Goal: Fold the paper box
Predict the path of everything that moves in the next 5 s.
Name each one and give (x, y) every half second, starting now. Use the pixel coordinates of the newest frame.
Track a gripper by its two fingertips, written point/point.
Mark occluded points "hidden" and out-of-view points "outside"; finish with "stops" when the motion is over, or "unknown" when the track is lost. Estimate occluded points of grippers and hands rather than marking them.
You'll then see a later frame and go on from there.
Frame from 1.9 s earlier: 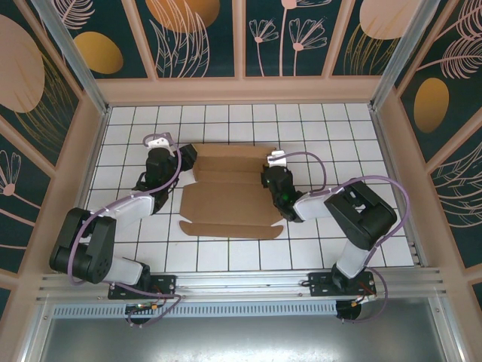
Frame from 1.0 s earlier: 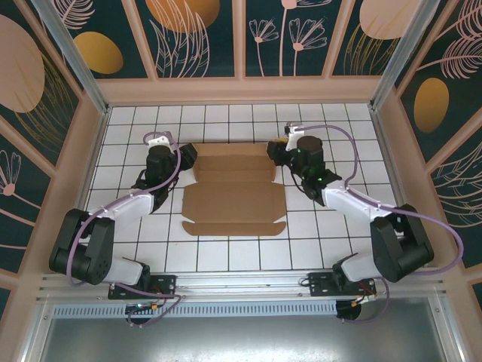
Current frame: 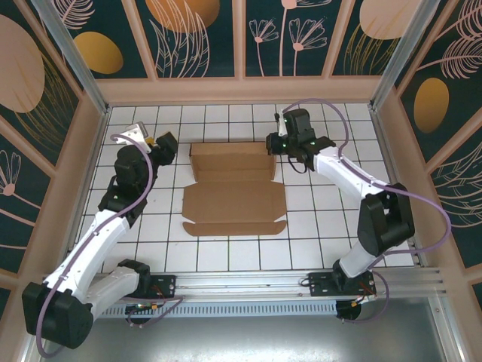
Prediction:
brown cardboard box: (234, 190) (231, 176) (228, 162) (211, 167) (200, 168) (204, 165) (215, 164) (228, 162) (242, 159) stops
robot's left gripper: (152, 138)/(168, 133) (148, 138)/(165, 132) (118, 133)/(136, 124) (124, 139)/(142, 130) (126, 145)/(144, 137) (124, 146)/(144, 137) (128, 146)/(150, 137) (166, 145)/(187, 145) (167, 151)/(186, 157) (175, 142)/(192, 152) (186, 138)/(195, 146)
robot's right gripper: (269, 142)/(270, 142) (269, 128)/(271, 128) (260, 178)/(264, 179) (240, 146)/(257, 142) (233, 167)/(241, 162) (242, 164)/(243, 163) (268, 168)/(272, 166) (280, 152)/(295, 149) (295, 142)/(309, 133) (291, 138)/(302, 127) (284, 134)/(288, 129)

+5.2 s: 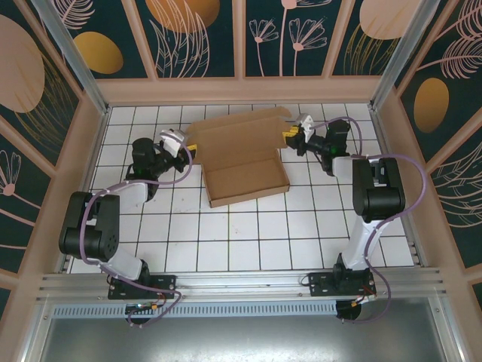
brown cardboard box: (241, 157) (235, 155) (229, 156) (229, 157) (235, 160) (238, 170) (238, 170) (238, 170) (238, 170) (236, 170) (233, 168)
robot's left gripper: (190, 141)/(196, 145) (188, 140)/(188, 140) (186, 139)/(187, 139) (186, 140)/(189, 139) (191, 143)/(197, 144) (184, 146)/(201, 148) (166, 132)/(184, 138) (170, 128)/(185, 138) (177, 125)/(189, 135) (180, 134)/(186, 139) (185, 139)/(185, 139)
robot's right gripper: (283, 133)/(284, 132) (276, 138)/(276, 138) (268, 138)/(268, 138) (265, 138)/(265, 138) (276, 143)/(277, 143) (272, 154)/(287, 149) (298, 131)/(314, 122) (286, 143)/(294, 131) (280, 137)/(284, 130) (281, 134)/(282, 132) (277, 129)/(277, 129)

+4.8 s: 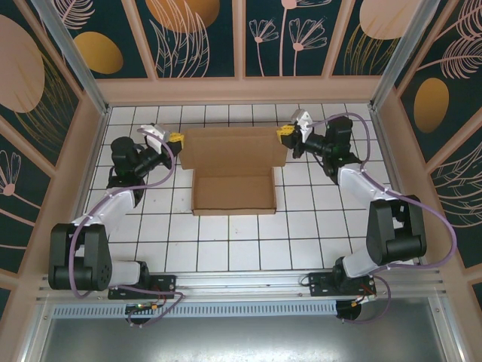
brown cardboard box: (234, 169) (232, 166) (230, 165) (233, 165) (239, 165) (243, 166) (242, 165) (235, 163) (231, 166) (227, 174) (224, 181)
robot's left gripper: (183, 136)/(183, 136) (184, 137)/(184, 137) (186, 132)/(186, 132) (192, 142)/(202, 143) (161, 135)/(183, 140) (177, 149)/(192, 158) (191, 148)/(194, 150) (191, 145)/(192, 145) (187, 146)/(188, 146) (188, 155)/(188, 155) (183, 163)/(183, 163)
robot's right gripper: (277, 132)/(277, 132) (273, 126)/(273, 126) (272, 126)/(272, 126) (276, 122)/(288, 121) (304, 128)/(321, 122) (289, 146)/(299, 134) (284, 140)/(287, 136) (277, 136)/(278, 136) (269, 142)/(269, 142) (271, 152)/(271, 152) (266, 160)/(267, 160)

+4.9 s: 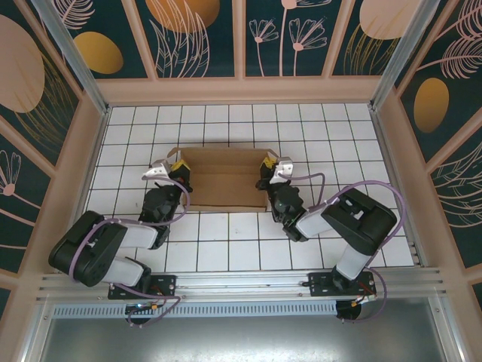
brown cardboard box: (224, 179) (221, 185) (219, 188) (220, 188) (222, 186) (237, 178) (246, 179) (249, 180) (248, 183) (245, 187) (246, 189)
robot's left gripper: (184, 162)/(184, 162) (179, 169)/(179, 169) (178, 183)/(178, 183) (178, 185)/(178, 185) (180, 181)/(180, 181) (199, 171)/(199, 171) (207, 174)/(209, 174) (184, 176)/(191, 175) (158, 171)/(165, 167) (202, 162)/(202, 162) (221, 179)/(222, 179)
robot's right gripper: (267, 159)/(267, 159) (262, 167)/(263, 167) (257, 183)/(261, 182) (252, 188)/(268, 184) (257, 205)/(273, 194) (266, 157)/(276, 152) (254, 155)/(255, 155) (255, 168)/(258, 168) (251, 175)/(257, 174) (256, 179)/(256, 179) (258, 178)/(258, 178)

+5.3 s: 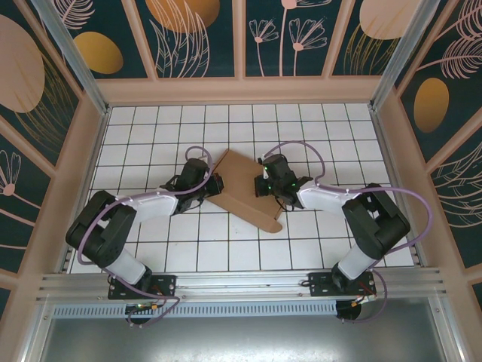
brown cardboard box: (246, 189) (246, 190) (243, 192) (239, 194) (236, 196) (236, 194) (236, 193) (236, 194) (235, 195) (236, 195) (240, 191)
robot's left gripper: (221, 182)/(221, 182) (203, 163)/(209, 161) (215, 196)/(222, 192) (207, 188)/(213, 184) (204, 188)/(215, 182) (206, 195)/(218, 188) (210, 192)/(220, 184) (208, 191)/(220, 183) (201, 186)/(216, 177) (207, 197)/(221, 186) (218, 188)/(229, 178)
robot's right gripper: (257, 183)/(258, 183) (251, 181)/(265, 179) (258, 172)/(280, 172) (254, 187)/(273, 188) (256, 185)/(270, 187) (253, 184)/(262, 186) (250, 183)/(256, 185) (255, 183)/(260, 186) stops

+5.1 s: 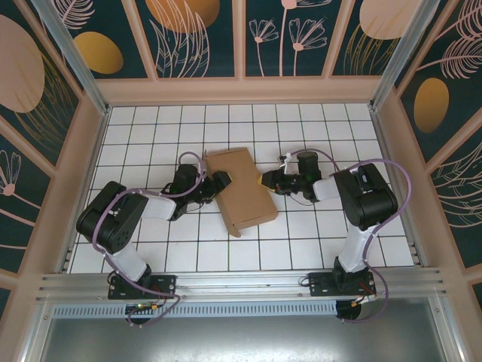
brown cardboard box: (241, 190) (227, 183) (213, 176) (201, 169) (197, 166) (193, 164) (206, 174) (219, 184) (222, 186) stops
robot's left gripper: (222, 189)/(231, 179) (225, 185)/(231, 179) (203, 167)/(209, 159) (187, 174)/(194, 164) (177, 175)/(183, 165) (179, 173)/(191, 158) (161, 156)/(178, 146) (189, 159)/(205, 152) (192, 158)/(206, 152) (192, 160)/(206, 155) (193, 162)/(207, 157)
robot's right gripper: (259, 182)/(262, 185) (261, 181)/(269, 186) (233, 193)/(245, 179) (209, 205)/(219, 183) (205, 193)/(211, 180) (219, 186)/(223, 173) (234, 190)/(236, 177) (241, 192)/(242, 180) (240, 192)/(243, 178) (231, 167)/(236, 161) (256, 156)/(256, 156)

